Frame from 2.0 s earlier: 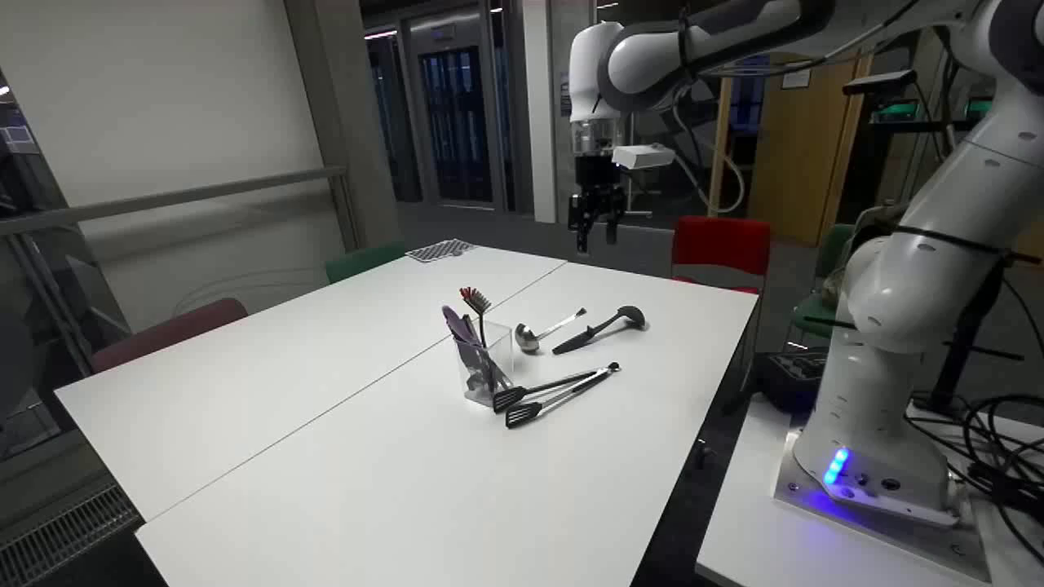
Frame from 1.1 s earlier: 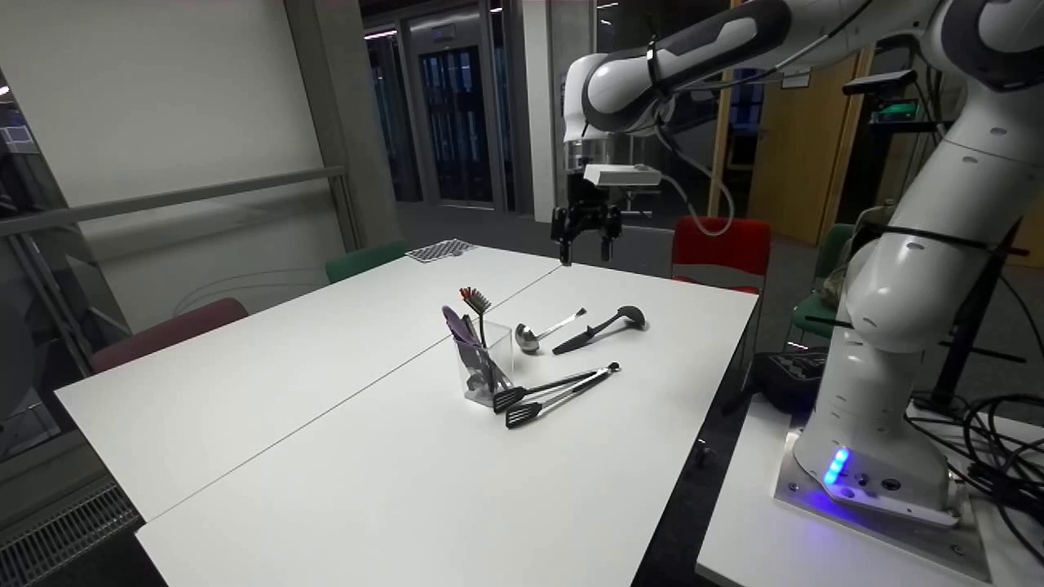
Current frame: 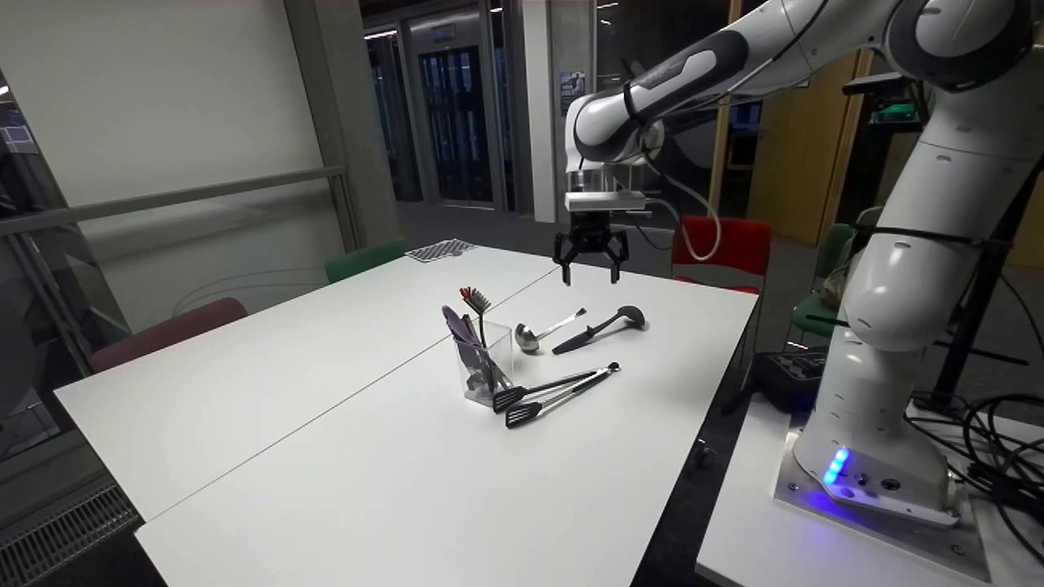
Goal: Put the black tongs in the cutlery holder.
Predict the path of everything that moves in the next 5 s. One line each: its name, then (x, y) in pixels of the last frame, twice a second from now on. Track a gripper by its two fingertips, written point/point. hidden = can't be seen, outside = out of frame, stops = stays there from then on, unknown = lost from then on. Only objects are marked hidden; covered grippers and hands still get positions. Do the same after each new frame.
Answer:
gripper: (612, 283)/(569, 285) (627, 324)/(586, 325) (619, 331)/(582, 327) (622, 334)/(586, 330) (631, 345)/(600, 341) (624, 353)/(598, 346) (618, 360)/(595, 353) (616, 366)/(593, 359) (613, 374)/(591, 366) (606, 377)/(593, 372) (603, 376)/(596, 373)

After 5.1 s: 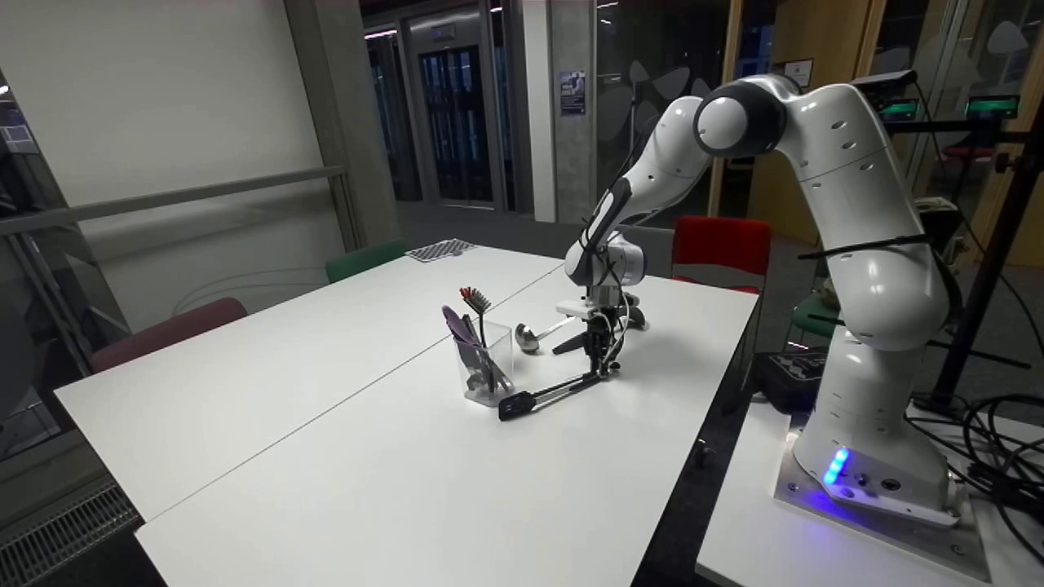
black tongs: (553, 393) (551, 394) (551, 395) (551, 395) (551, 395) (551, 395) (551, 394) (550, 388) (551, 384) (569, 375) (592, 352)
gripper: (603, 376)/(596, 373) (607, 376)/(593, 370) (613, 373)/(593, 364) (610, 370)/(592, 359) (606, 377)/(585, 366) (606, 380)/(584, 369) (607, 380)/(589, 370) (606, 376)/(596, 370) (607, 370)/(600, 365) (621, 351)/(613, 346) (642, 316)/(634, 312)

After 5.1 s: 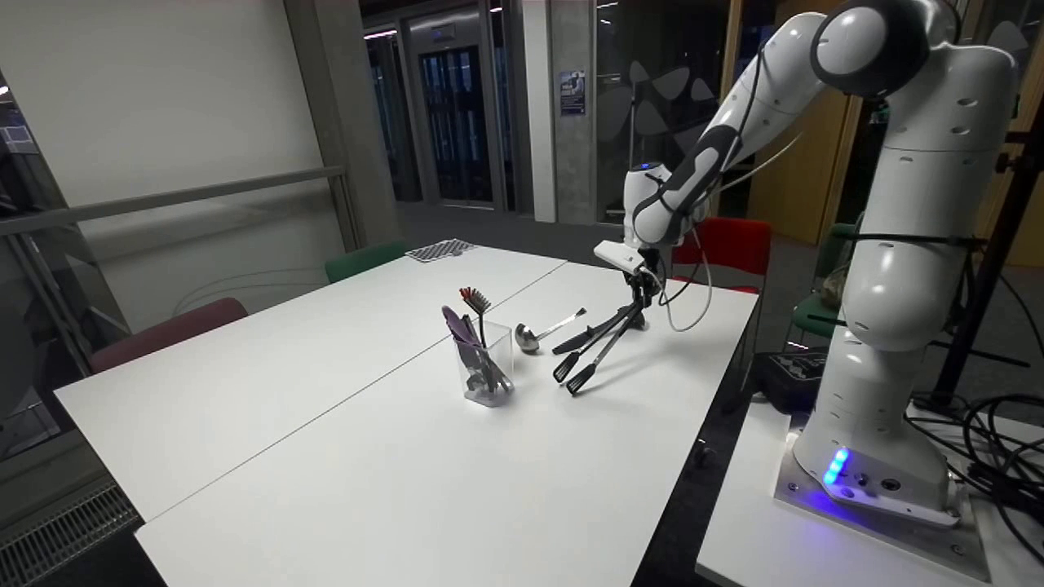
black tongs: (599, 346) (610, 312) (613, 284) (601, 258) (586, 248) (569, 245) (564, 245) (570, 245) (582, 243) (578, 238) (558, 238)
gripper: (645, 305)/(637, 300) (653, 261)/(644, 256) (655, 238)/(645, 232) (647, 209)/(638, 203) (628, 193)/(619, 186) (609, 194)/(599, 188) (606, 195)/(596, 189) (613, 195)/(603, 189) (622, 188)/(611, 183) (611, 175)/(600, 171) (585, 177)/(573, 173)

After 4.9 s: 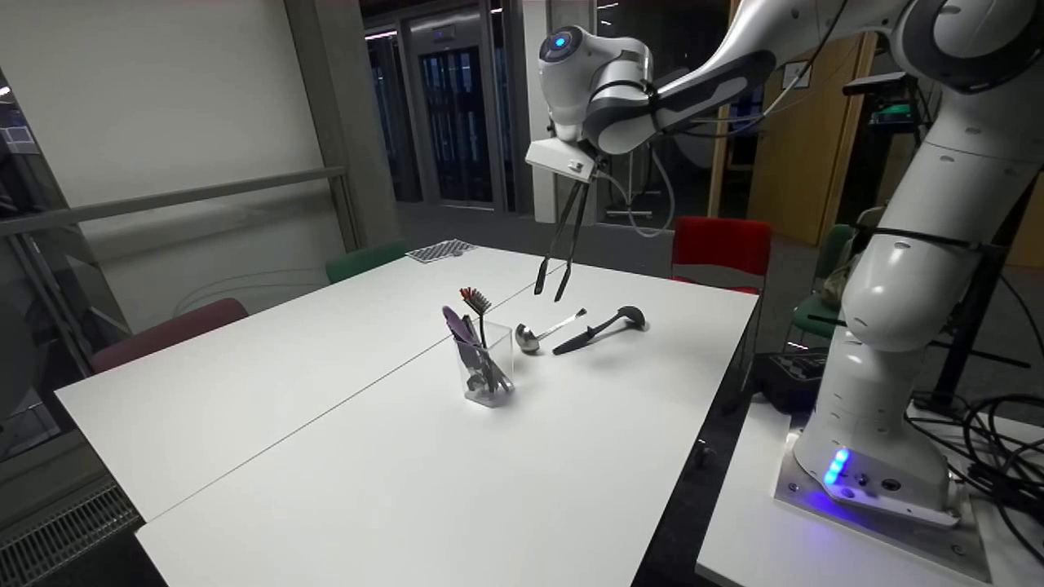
black tongs: (563, 238) (546, 240) (530, 248) (523, 264) (519, 268) (514, 271) (512, 276) (512, 276) (509, 260) (502, 256) (494, 256)
gripper: (590, 177)/(578, 173) (571, 178)/(559, 174) (551, 184)/(539, 181) (540, 196)/(527, 194) (531, 199)/(518, 197) (524, 202)/(512, 201) (520, 206)/(507, 205) (517, 205)/(505, 205) (514, 189)/(501, 189) (506, 184)/(493, 184) (498, 185)/(486, 185)

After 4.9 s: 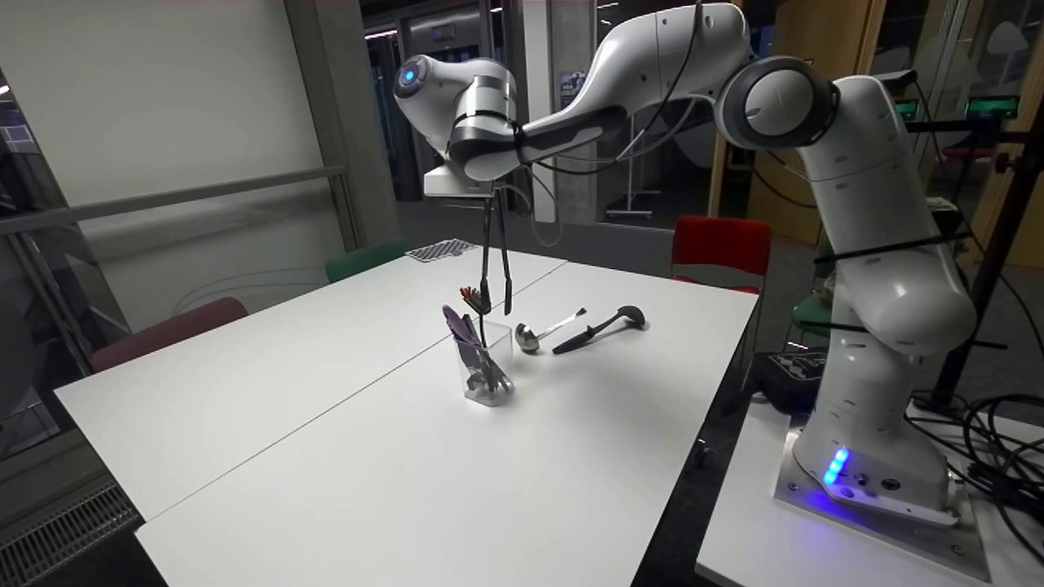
black tongs: (494, 256) (494, 259) (502, 265) (503, 271) (503, 276) (504, 286) (502, 292) (501, 296) (507, 302) (513, 308) (505, 315)
gripper: (499, 185)/(486, 185) (497, 188)/(485, 189) (501, 193)/(488, 194) (497, 199)/(484, 200) (494, 202)/(482, 204) (494, 213)/(482, 215) (497, 224)/(485, 225) (499, 225)/(487, 226) (508, 238)/(497, 239) (519, 242)/(509, 243) (507, 248)/(496, 249)

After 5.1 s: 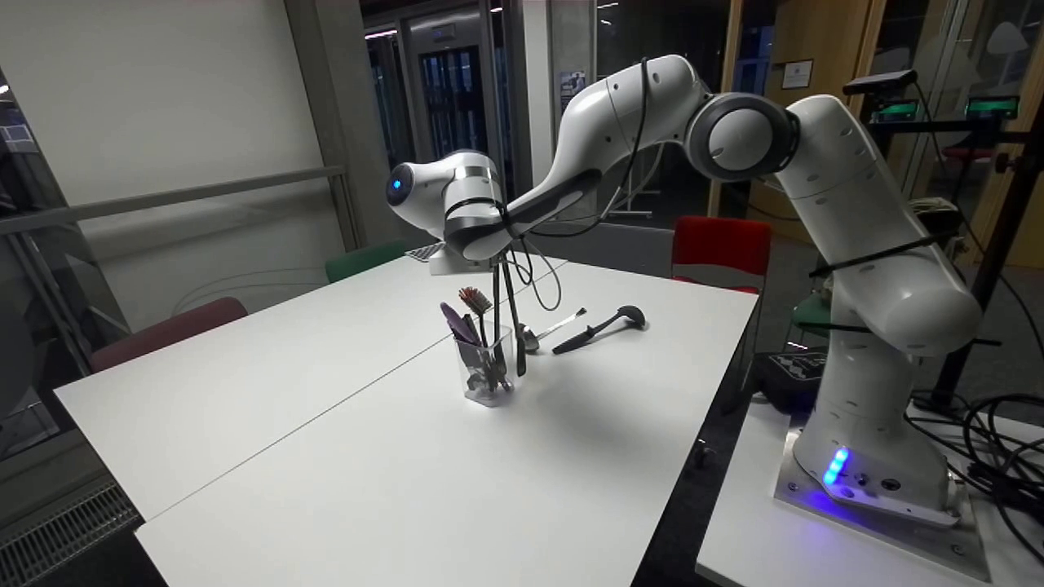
black tongs: (504, 316) (506, 321) (507, 325) (509, 329) (511, 329) (509, 314) (504, 299) (498, 283) (494, 272) stops
gripper: (505, 249)/(494, 249) (504, 258)/(493, 259) (507, 261)/(495, 262) (505, 266)/(494, 268) (504, 266)/(493, 269) (502, 253)/(490, 255) (500, 224)/(488, 225) (497, 205)/(485, 205) stops

